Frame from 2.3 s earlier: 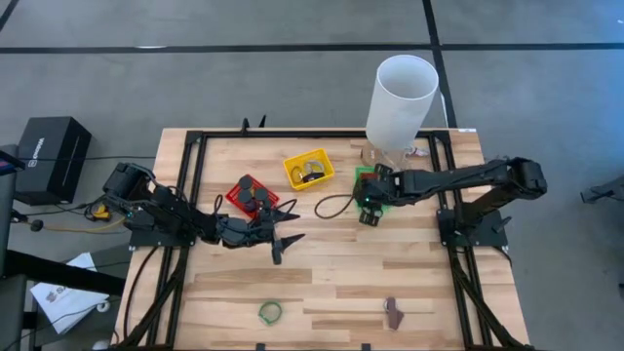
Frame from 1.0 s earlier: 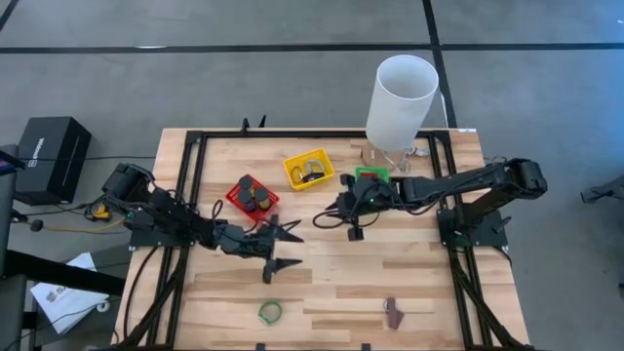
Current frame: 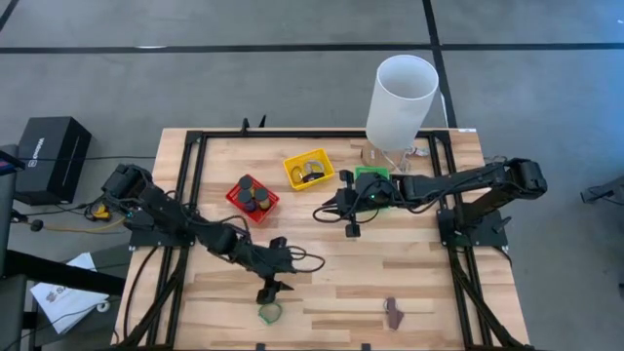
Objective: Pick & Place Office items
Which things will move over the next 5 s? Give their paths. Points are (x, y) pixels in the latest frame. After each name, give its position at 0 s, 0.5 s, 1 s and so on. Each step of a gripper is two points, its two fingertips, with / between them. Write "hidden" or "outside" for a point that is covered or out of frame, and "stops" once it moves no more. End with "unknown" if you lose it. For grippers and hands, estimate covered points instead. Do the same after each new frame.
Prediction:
green wristwatch: (270, 313) (270, 313) (270, 313) (271, 309) (274, 298) (277, 288) (286, 246) (293, 229) stops
robot's left gripper: (296, 274)/(293, 289) (287, 286)/(283, 302) (274, 293)/(271, 309) (274, 298)/(271, 310) (272, 302)/(272, 304) (283, 279)/(283, 279) (291, 233)/(291, 234) (296, 221)/(296, 222) stops
robot's right gripper: (323, 211)/(322, 206) (323, 211)/(322, 206) (323, 211)/(323, 206) (324, 211)/(323, 207) (324, 211)/(323, 207) (322, 210)/(321, 205) (323, 222)/(320, 210) (314, 246)/(307, 238) (294, 230)/(288, 226) stops

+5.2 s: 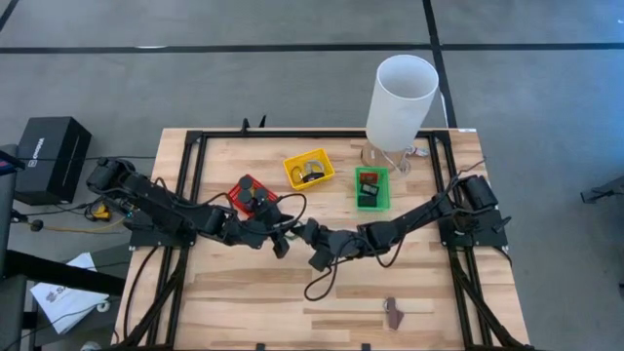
green wristwatch: (294, 230) (301, 215) (311, 180) (310, 173) (308, 173) (306, 178) stops
robot's left gripper: (294, 220)/(297, 224) (292, 209)/(296, 215) (290, 205)/(295, 210) (291, 204)/(295, 210) (291, 204)/(295, 210) (290, 203)/(295, 209) (289, 187)/(294, 191) (289, 176)/(294, 181) (288, 170)/(293, 174) stops
robot's right gripper: (293, 228)/(291, 227) (300, 219)/(299, 216) (311, 185)/(311, 181) (310, 172)/(311, 168) (310, 170)/(312, 165) (308, 173)/(313, 160) (318, 188)/(322, 177) (334, 216)/(337, 207) (349, 244)/(351, 235) (360, 255)/(362, 246) (374, 273)/(380, 259)

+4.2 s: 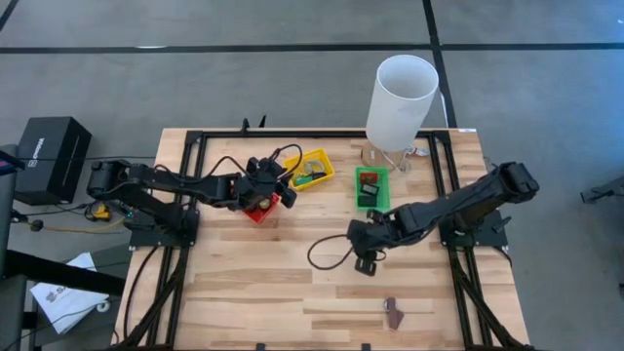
robot's left gripper: (288, 170)/(293, 174) (289, 171)/(294, 175) (289, 171)/(294, 175) (289, 171)/(294, 175) (290, 170)/(294, 175) (297, 145)/(303, 150) (296, 136)/(302, 141) (300, 146)/(305, 151) stops
robot's right gripper: (354, 251)/(356, 242) (367, 259)/(370, 248) (378, 278)/(384, 265) (383, 288)/(393, 278) (388, 299)/(400, 289) (393, 338)/(407, 331) (386, 332)/(400, 325) (383, 318)/(397, 312) (389, 317)/(403, 309) (395, 316)/(409, 308) (396, 318)/(411, 311)

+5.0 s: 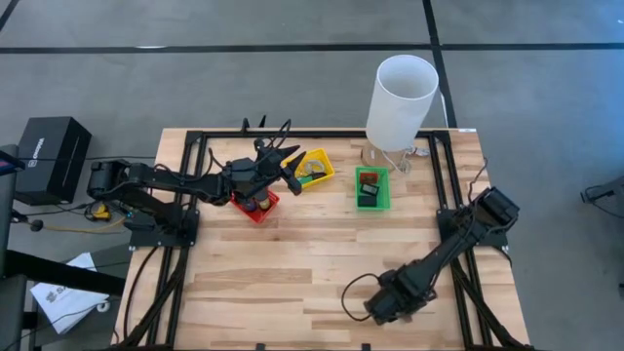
brown strap watch: hidden hidden hidden hidden hidden (391, 298) hidden hidden hidden (392, 254) (386, 237)
robot's right gripper: (396, 318)/(411, 311) (397, 315)/(413, 311) (399, 318)/(414, 313) (399, 315)/(410, 311) (398, 311)/(403, 309) (398, 306)/(401, 303) (398, 299)/(399, 299) (397, 287)/(397, 286) (399, 275)/(400, 275) (390, 254)/(391, 253) (384, 234)/(384, 233)

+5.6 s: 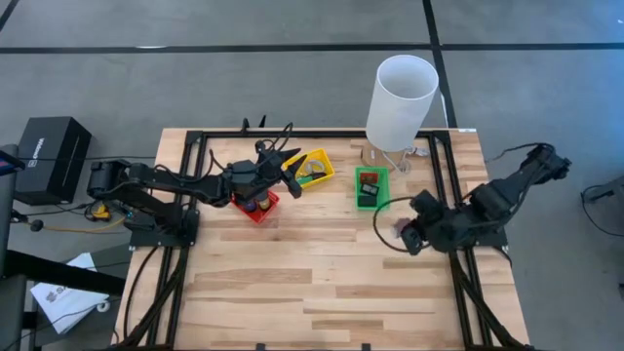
brown strap watch: (403, 228) (380, 237) (368, 229) (367, 215) (368, 202) (358, 187) (331, 177) (313, 172) (312, 170) stops
robot's right gripper: (400, 228)/(400, 228) (381, 256)/(381, 255) (366, 237)/(365, 236) (361, 216)/(360, 215) (365, 206)/(365, 206) (355, 177)/(356, 176) (323, 175)/(324, 174) (304, 167)/(304, 166) (310, 162)/(310, 161) (314, 158)/(316, 157) (314, 164)/(319, 158)

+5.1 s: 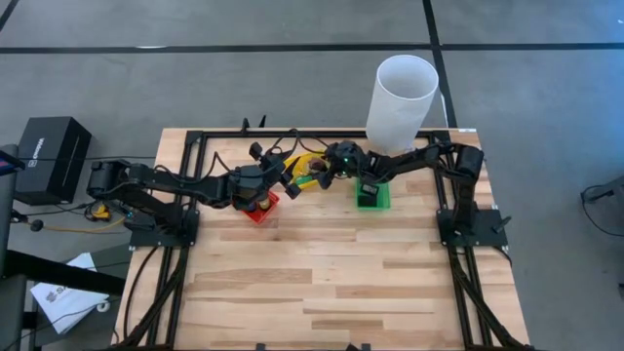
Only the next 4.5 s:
robot's left gripper: (294, 151)/(299, 156) (294, 151)/(299, 156) (294, 151)/(299, 156) (294, 151)/(300, 157) (294, 151)/(299, 156) (294, 151)/(299, 156) (294, 151)/(300, 156) (294, 151)/(299, 156) (295, 151)/(300, 157) (277, 155)/(281, 160)
robot's right gripper: (314, 166)/(320, 158) (311, 175)/(316, 164) (306, 182)/(310, 170) (301, 191)/(303, 178) (303, 187)/(305, 175) (301, 183)/(304, 171) (307, 171)/(310, 164) (305, 171)/(306, 165) (313, 169)/(314, 168) (339, 162)/(339, 162)

